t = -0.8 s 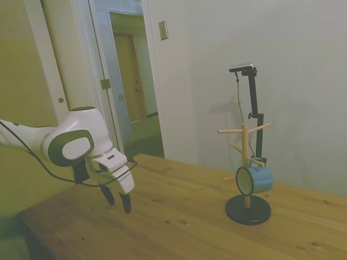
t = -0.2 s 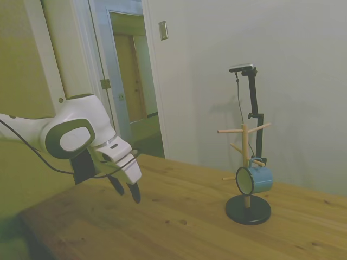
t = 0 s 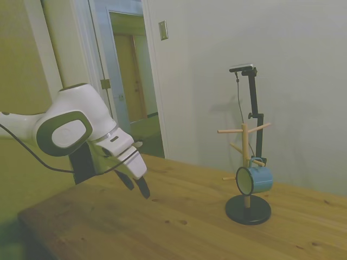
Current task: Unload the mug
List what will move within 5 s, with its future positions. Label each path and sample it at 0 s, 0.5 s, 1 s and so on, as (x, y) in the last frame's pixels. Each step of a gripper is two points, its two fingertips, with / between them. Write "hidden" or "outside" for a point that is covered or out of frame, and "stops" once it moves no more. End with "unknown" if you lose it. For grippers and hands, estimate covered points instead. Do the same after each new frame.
gripper: (149, 195)/(135, 187) (172, 195)/(159, 185) (211, 190)/(196, 179) (229, 192)/(214, 180) (250, 191)/(234, 179) (263, 197)/(247, 184) (276, 198)/(260, 183) (277, 200)/(261, 186) (275, 199)/(260, 186) (270, 194)/(262, 188) (265, 190)/(264, 189)

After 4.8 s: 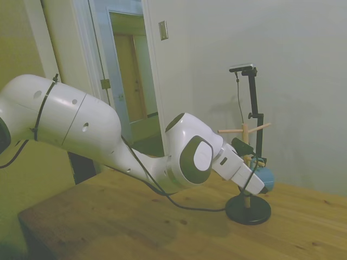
blue enamel mug: (256, 180) (253, 178) (250, 177) (247, 175) (249, 174) (253, 180) (205, 174) (190, 181) (183, 190) (177, 199) (177, 203)
gripper: (267, 192)/(263, 189) (264, 188)/(264, 188) (258, 185)/(258, 185) (254, 183)/(254, 183) (257, 183)/(257, 183) (259, 190)/(259, 190) (208, 181)/(208, 181) (179, 185)/(178, 185) (179, 196)/(179, 196) (184, 204)/(184, 204) (187, 208)/(187, 208)

